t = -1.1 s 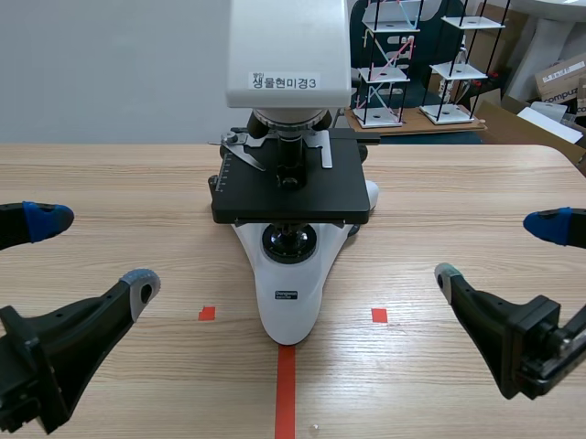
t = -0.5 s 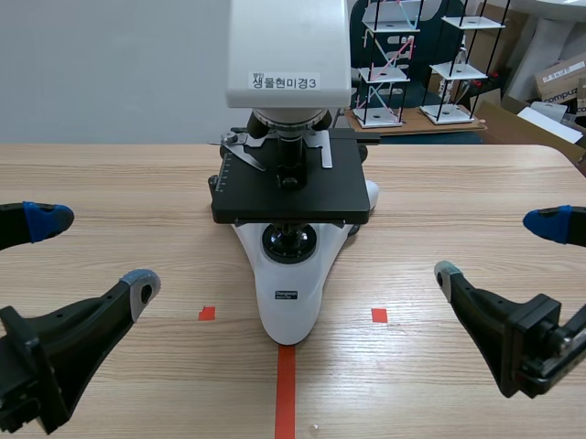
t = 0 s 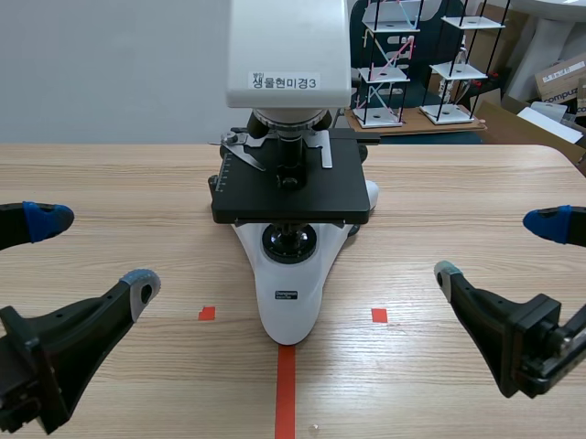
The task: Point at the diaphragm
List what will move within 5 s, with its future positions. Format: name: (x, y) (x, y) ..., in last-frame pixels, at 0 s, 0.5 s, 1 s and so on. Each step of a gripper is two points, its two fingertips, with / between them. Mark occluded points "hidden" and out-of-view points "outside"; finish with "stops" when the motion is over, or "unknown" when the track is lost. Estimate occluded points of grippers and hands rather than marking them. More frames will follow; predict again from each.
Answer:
robot's left gripper: (70, 224)/(143, 275) (86, 241)/(158, 293) (85, 266)/(151, 311) (173, 299)/(173, 299) (222, 279)/(222, 279) (234, 269)/(234, 269) (231, 262)/(231, 262) (236, 263)/(236, 263) (238, 260)/(238, 260) stops

